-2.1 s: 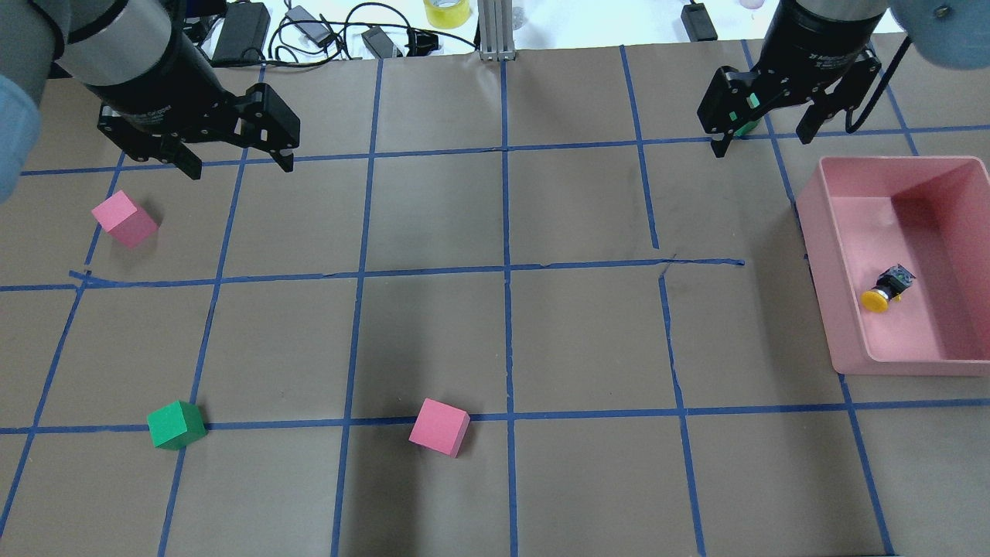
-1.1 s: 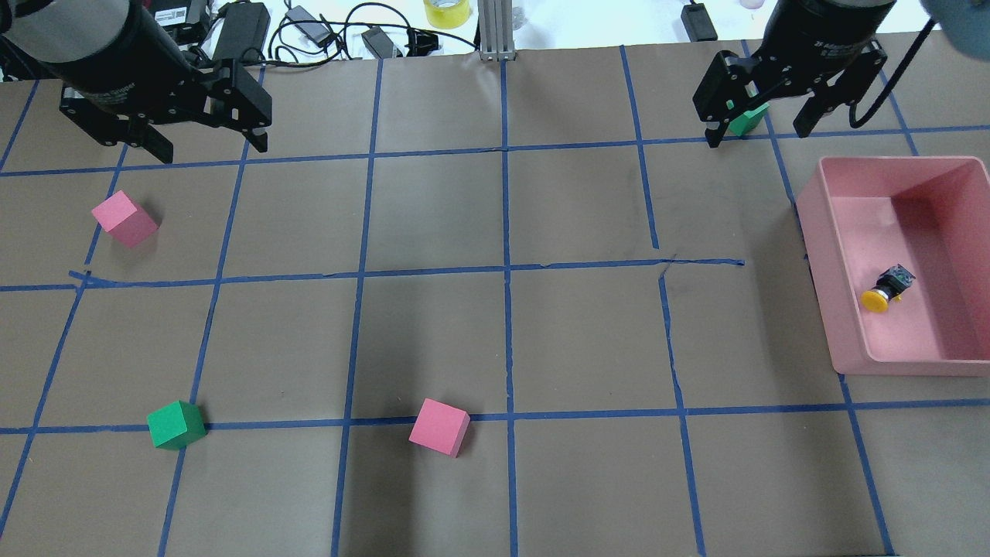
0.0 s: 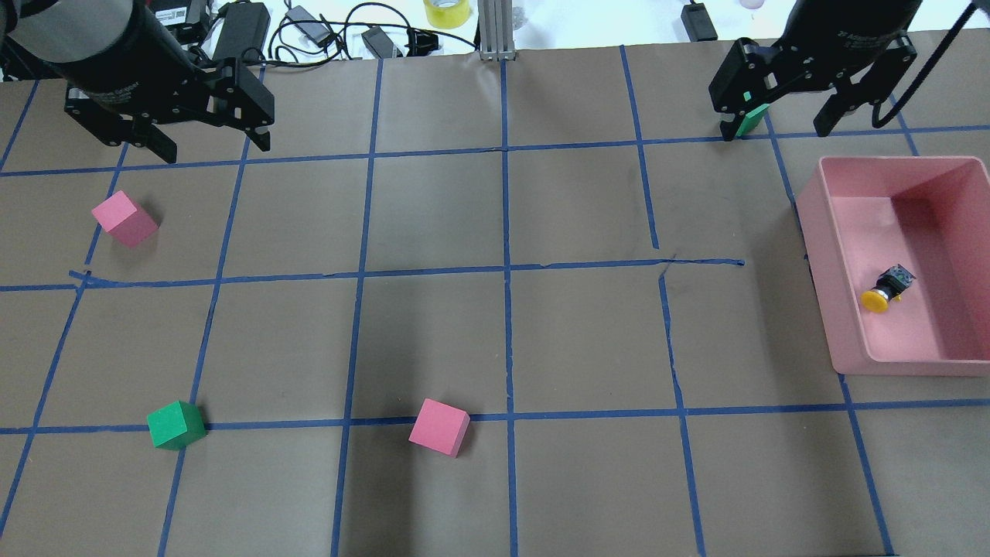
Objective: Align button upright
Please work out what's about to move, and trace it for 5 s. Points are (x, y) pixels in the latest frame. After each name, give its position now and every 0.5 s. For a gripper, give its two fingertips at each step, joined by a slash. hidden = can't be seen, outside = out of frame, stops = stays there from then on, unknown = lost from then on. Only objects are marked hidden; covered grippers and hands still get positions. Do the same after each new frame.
yellow-capped push button: (888, 288) (888, 288) (888, 288) (888, 288) (888, 288) (888, 288) (888, 288) (888, 288) (887, 288) (889, 282) (908, 254)
robot's left gripper: (178, 155)/(263, 143) (177, 154)/(262, 142) (176, 152)/(262, 140) (178, 154)/(263, 143) (178, 144)/(263, 134) (179, 143)/(264, 132) (187, 150)/(269, 149) (189, 162)/(272, 163) (188, 172)/(271, 173) (191, 174)/(274, 174) (213, 173)/(295, 177)
robot's right gripper: (728, 133)/(814, 130) (758, 121)/(845, 134) (814, 86)/(897, 113) (870, 105)/(945, 138) (866, 168)/(927, 208) (854, 206)/(906, 246) (862, 235)/(913, 276) (851, 250)/(899, 290) (846, 261)/(893, 300) (859, 276)/(883, 297) (877, 260)/(893, 274)

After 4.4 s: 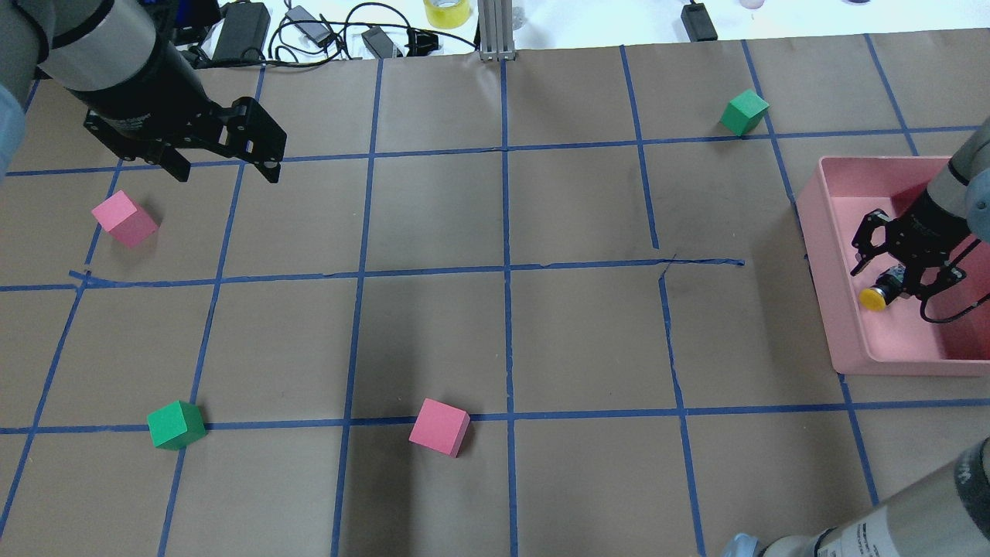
yellow-capped push button: (885, 288) (904, 260) (924, 233) (919, 206) (816, 190) (672, 191) (565, 189) (529, 201) (509, 214) (488, 223) (484, 226)
robot's left gripper: (190, 175)/(273, 175) (207, 173)/(288, 175) (218, 173)/(300, 179) (216, 173)/(298, 178) (213, 174)/(295, 180) stops
robot's right gripper: (856, 272)/(888, 300) (872, 266)/(887, 280) (904, 234)/(920, 249) (914, 205)/(932, 220) (801, 180)/(821, 190) (657, 192)/(677, 195) (551, 195)/(570, 193) (511, 216)/(529, 212) (497, 225)/(514, 222) (481, 229)/(498, 225) (468, 225)/(505, 217)

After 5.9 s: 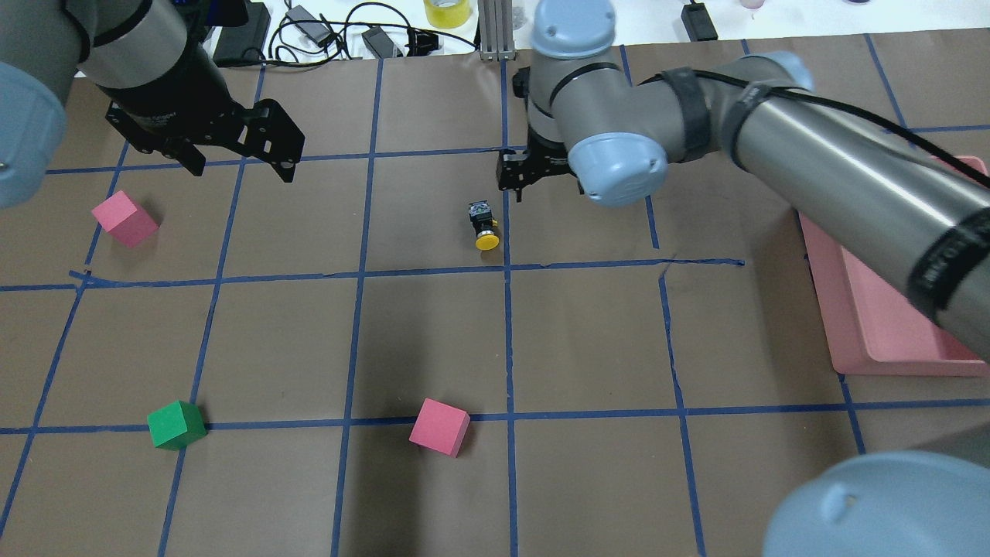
robot's left gripper: (213, 170)/(295, 174) (277, 203)/(351, 207) (371, 236)/(434, 229) (421, 248)/(475, 237) (453, 253)/(499, 242) (464, 249)/(506, 240) (473, 237)/(509, 230) (478, 235)/(504, 232) (468, 207)/(490, 206) (463, 209)/(487, 204) (477, 244)/(498, 230)
robot's right gripper: (565, 187)/(625, 183) (663, 166)/(732, 166) (706, 148)/(781, 146) (713, 128)/(787, 118) (716, 123)/(792, 114) (713, 127)/(789, 121) (701, 145)/(777, 138) (680, 151)/(756, 140) (679, 162)/(755, 152) (678, 175)/(755, 167) (674, 181)/(750, 175)

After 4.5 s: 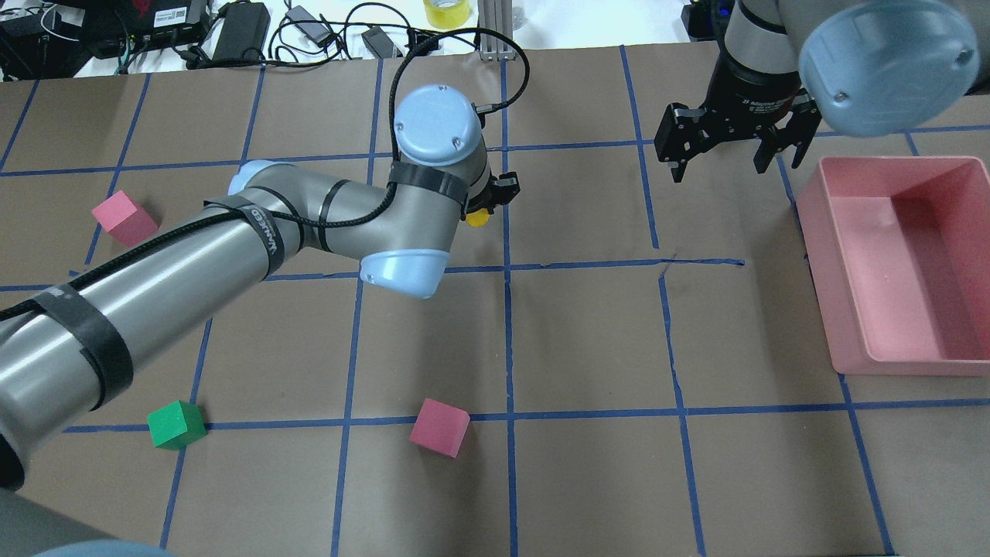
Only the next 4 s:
yellow-capped push button: (478, 209) (487, 233) (495, 244) stops
robot's left gripper: (464, 212)/(487, 206) (479, 245)/(499, 231) (485, 246)/(500, 227) (496, 250)/(509, 230) (487, 243)/(509, 205) (449, 184)/(490, 132) (349, 161)/(418, 132) (287, 153)/(366, 140) (290, 164)/(367, 151)

